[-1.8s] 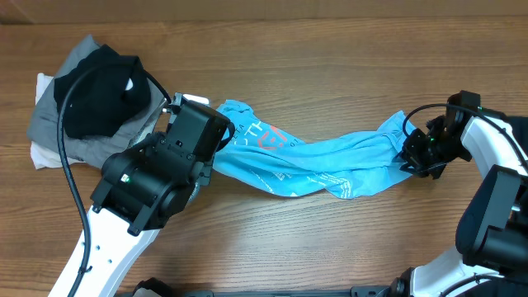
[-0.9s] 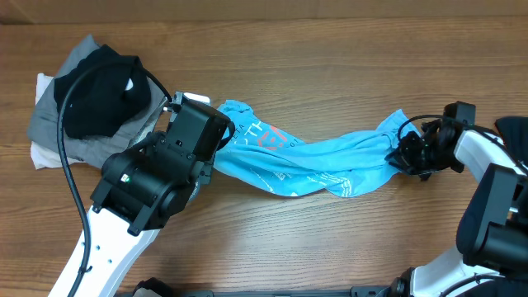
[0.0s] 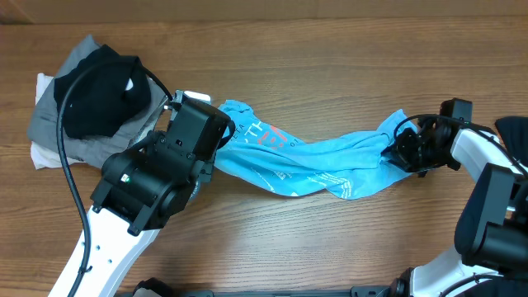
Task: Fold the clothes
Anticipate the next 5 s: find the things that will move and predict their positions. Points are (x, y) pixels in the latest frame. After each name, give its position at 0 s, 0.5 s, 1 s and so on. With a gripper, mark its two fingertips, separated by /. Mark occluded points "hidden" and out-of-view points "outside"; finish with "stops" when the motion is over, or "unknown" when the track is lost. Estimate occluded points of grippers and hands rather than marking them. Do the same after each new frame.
light blue t-shirt: (310, 160) (317, 159) (319, 159) (317, 161) (316, 163) (315, 163) (316, 161) (313, 158) (304, 156) (295, 167) (321, 153)
robot's left gripper: (182, 142)/(183, 143) (182, 142)/(183, 142) (178, 137)/(178, 137) (178, 136)/(179, 136) (180, 137)/(180, 137) (181, 136)/(182, 137) (182, 136)/(182, 136) (179, 118)/(179, 118) (128, 123)/(129, 123) (72, 123)/(73, 123) (141, 92)/(141, 92)
robot's right gripper: (383, 155)/(386, 158) (404, 143)/(404, 144) (423, 121)/(423, 121) (400, 125)/(413, 136) (355, 146)/(371, 154) (370, 162)/(370, 162) (393, 150)/(393, 150) (434, 112)/(434, 112) (524, 73)/(524, 73) outside outside

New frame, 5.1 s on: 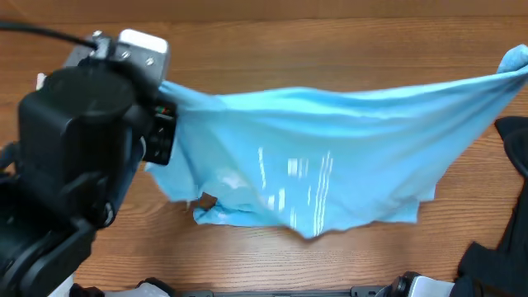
light blue t-shirt: (326, 150) (279, 143) (290, 200) (329, 148) (321, 143) (318, 144) (318, 144) (318, 144) (318, 144) (310, 145) (298, 142)
robot's left gripper: (150, 86)/(151, 86) (72, 141)/(73, 141) (85, 140)/(86, 140) (209, 27)/(210, 27) (163, 21)/(209, 36) (186, 76)/(217, 84) (219, 113)/(237, 116) (230, 155)/(245, 158) (225, 168)/(236, 170) (207, 176)/(207, 176) (195, 177)/(195, 177)
robot's right gripper: outside outside (526, 101)/(526, 101) (486, 19)/(486, 19) (447, 15)/(468, 36) (434, 110)/(435, 111) (390, 142)/(391, 142) (397, 110)/(397, 110) (405, 114)/(413, 120) (391, 153)/(406, 164) (389, 144)/(389, 144)

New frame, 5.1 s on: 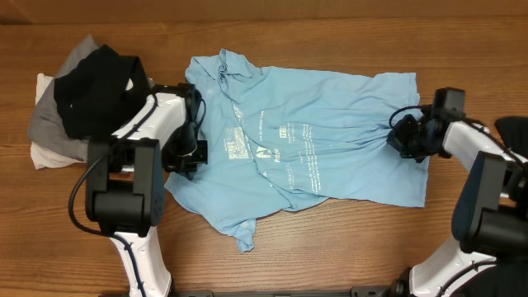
robot's left gripper: (189, 177)/(189, 177) (180, 176)/(180, 176) (180, 174)/(181, 174) (181, 174)/(181, 174) (181, 174)/(181, 174) (182, 174)/(182, 174) (182, 174)/(182, 174) (182, 173)/(182, 173) (183, 172)/(183, 172) (182, 174)/(183, 174) (190, 163)/(191, 163)
robot's right gripper: (390, 141)/(390, 141) (430, 131)/(437, 140) (401, 160)/(409, 166) (419, 147)/(425, 152) (401, 164)/(412, 172) (413, 163)/(413, 163) (452, 115)/(453, 116) (447, 121)/(465, 136) (422, 169)/(428, 177) (434, 167)/(442, 177) (421, 170)/(424, 175)

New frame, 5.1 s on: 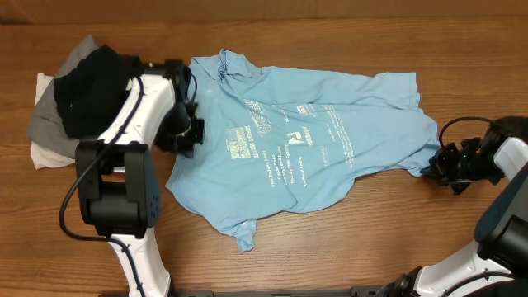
light blue t-shirt: (290, 138) (300, 137) (308, 137) (308, 137) (308, 138) (302, 146) stops
robot's left gripper: (190, 156)/(192, 156) (176, 125)/(214, 123) (220, 157)/(247, 161) (233, 217)/(259, 224) (230, 225)/(230, 225) (171, 182)/(174, 181) (173, 193)/(196, 191) (180, 202)/(198, 201) (189, 211)/(190, 211) (190, 145)/(194, 145) (191, 150)/(211, 152)
robot's right gripper: (422, 174)/(422, 174) (490, 137)/(490, 137) (485, 136)/(495, 152) (477, 134)/(488, 150) (474, 131)/(486, 149) (471, 132)/(483, 149) (441, 132)/(457, 149) stops

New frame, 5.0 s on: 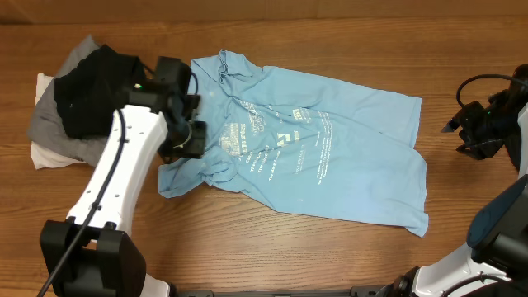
light blue t-shirt: (301, 146) (301, 146) (301, 146) (302, 145) (302, 144) (302, 145) (302, 145) (302, 145) (302, 145) (299, 137) (297, 135)
robot's left gripper: (188, 151)/(206, 152) (216, 146)/(234, 154) (219, 160)/(225, 163) (206, 142)/(206, 142) (175, 132)/(177, 132) (175, 159)/(187, 161) (198, 170)/(216, 172) (198, 171)/(214, 174) (205, 170)/(205, 170) (205, 126)/(205, 126) (199, 124)/(199, 124)
robot's right gripper: (441, 132)/(456, 149) (441, 132)/(456, 149) (440, 132)/(456, 149) (440, 132)/(456, 149) (440, 132)/(456, 148) (440, 132)/(456, 148) (440, 131)/(456, 148) (440, 132)/(456, 149) (440, 132)/(456, 149) (429, 147)/(446, 166) (400, 188)/(407, 198)

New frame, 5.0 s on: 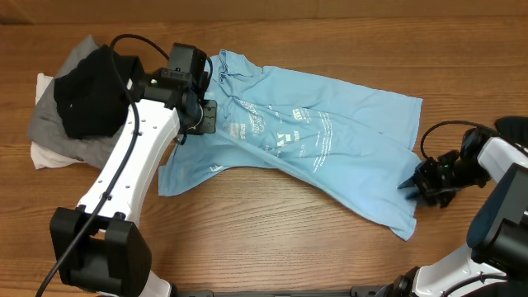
light blue t-shirt: (297, 135) (296, 133) (294, 130) (291, 124) (286, 115) (288, 126) (288, 132) stops
robot's left gripper: (198, 123)/(198, 123) (186, 125)/(186, 125) (186, 125)/(186, 125) (188, 129)/(189, 129) (167, 107)/(167, 107) (162, 130)/(162, 130) (178, 132)/(179, 132) (180, 138)/(181, 138) (180, 138)/(181, 138) (180, 137)/(181, 137) (175, 123)/(176, 123)
robot's right gripper: (401, 187)/(406, 193) (398, 142)/(405, 156) (397, 178)/(407, 194) (394, 191)/(394, 192) (454, 140)/(454, 140) (453, 158)/(454, 159) (431, 134)/(436, 139) (395, 186)/(408, 200) (398, 166)/(398, 166) (399, 141)/(399, 141) (430, 129)/(430, 129)

